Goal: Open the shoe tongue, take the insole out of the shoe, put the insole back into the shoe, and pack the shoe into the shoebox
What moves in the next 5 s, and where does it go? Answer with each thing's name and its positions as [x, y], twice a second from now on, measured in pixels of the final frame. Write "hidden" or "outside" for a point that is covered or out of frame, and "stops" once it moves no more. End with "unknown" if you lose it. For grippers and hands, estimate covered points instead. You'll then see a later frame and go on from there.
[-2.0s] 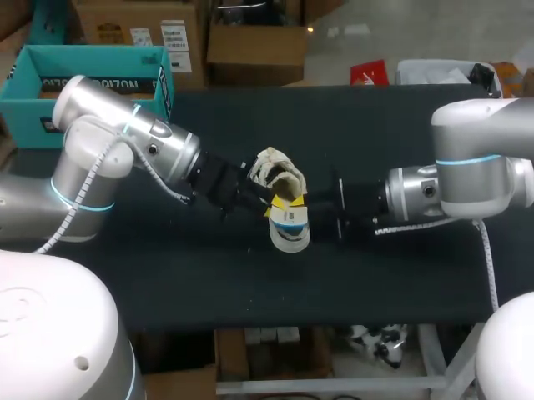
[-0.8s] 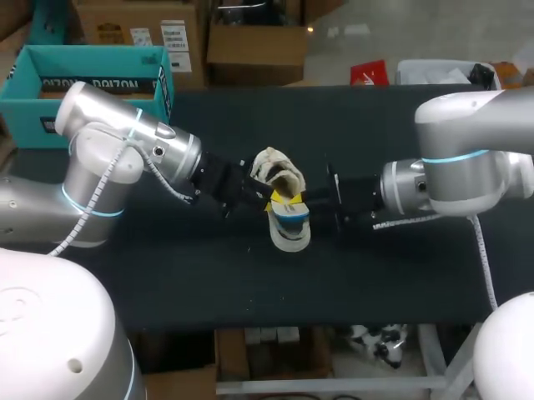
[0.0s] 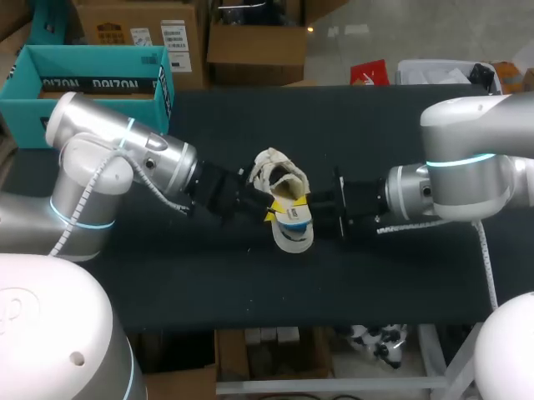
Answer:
robot's left gripper: [279, 211] [279, 210] [279, 206] [280, 207] [277, 214] [280, 211] [279, 206] [279, 208] [263, 186] [246, 173] [235, 172]
robot's right gripper: [300, 210] [300, 215] [300, 210] [298, 209] [299, 212] [302, 221] [300, 213] [298, 216] [298, 225] stops

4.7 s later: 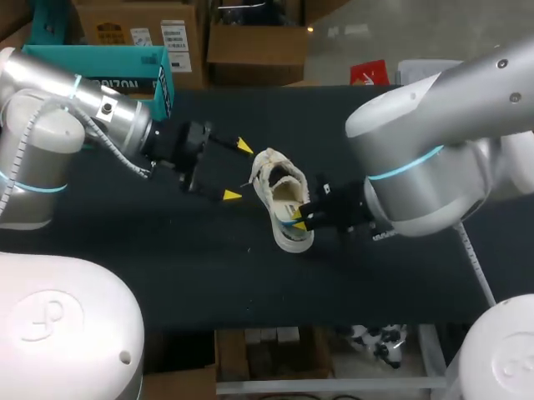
robot's left gripper: [241, 171] [233, 173] [224, 170] [223, 171] [224, 170] [221, 158] [222, 148] [224, 149] [223, 150] [228, 158] [225, 168]
robot's right gripper: [299, 222] [299, 219] [300, 227] [295, 224] [292, 220] [293, 223] [292, 224] [292, 225] [293, 226] [296, 214] [316, 205]

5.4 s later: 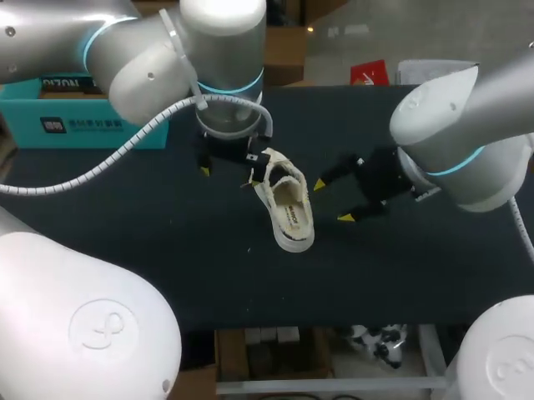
cream canvas sneaker: [283, 200] [283, 200] [283, 200] [283, 200] [283, 200] [285, 199] [278, 184] [262, 168] [244, 166] [226, 149] [197, 120]
cream insole with blue heel: [285, 202] [285, 202] [285, 202] [285, 202] [285, 202] [288, 202] [278, 188] [259, 173] [241, 169] [223, 154] [193, 125]
robot's left gripper: [232, 172] [245, 187] [255, 195] [262, 193] [265, 190] [271, 189] [262, 167] [256, 146] [236, 140] [223, 129] [191, 90]
robot's right gripper: [333, 202] [345, 190] [357, 181] [365, 174] [368, 173] [385, 172] [379, 168] [389, 168] [408, 168] [410, 163] [410, 162]

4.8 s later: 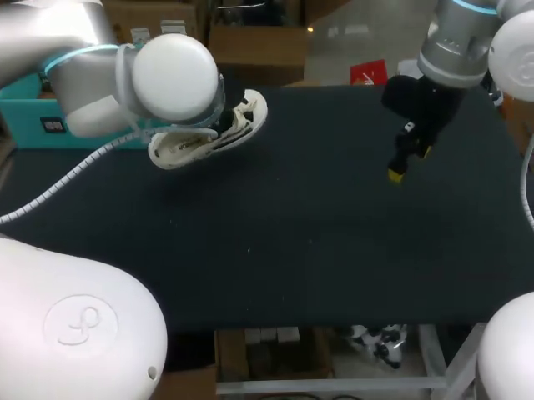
cream canvas sneaker: [209, 131] [178, 103] [143, 83] [102, 68] [80, 59] [78, 60] [83, 67] [93, 76] [102, 85] stops
cream insole with blue heel: [205, 136] [174, 108] hidden hidden [72, 63] [73, 65] hidden hidden [98, 90] stops
robot's left gripper: [205, 107] [175, 76] [142, 59] [96, 45] [78, 32] [74, 38] [81, 46] [87, 57] [89, 55] [91, 59] [88, 62]
robot's right gripper: [410, 162] [409, 161] [400, 153] [396, 148] stops

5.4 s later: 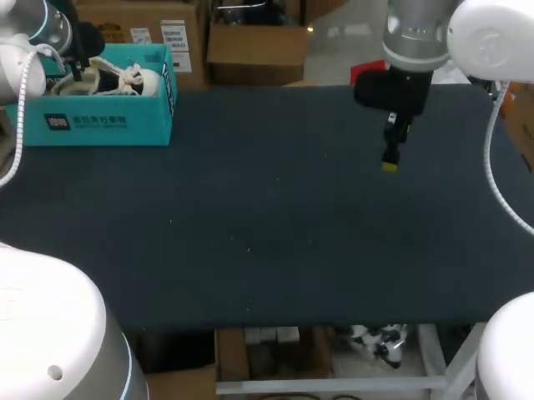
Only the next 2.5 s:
cream canvas sneaker: [104, 86] [104, 86] [103, 85] [101, 84] [100, 95] [100, 97]

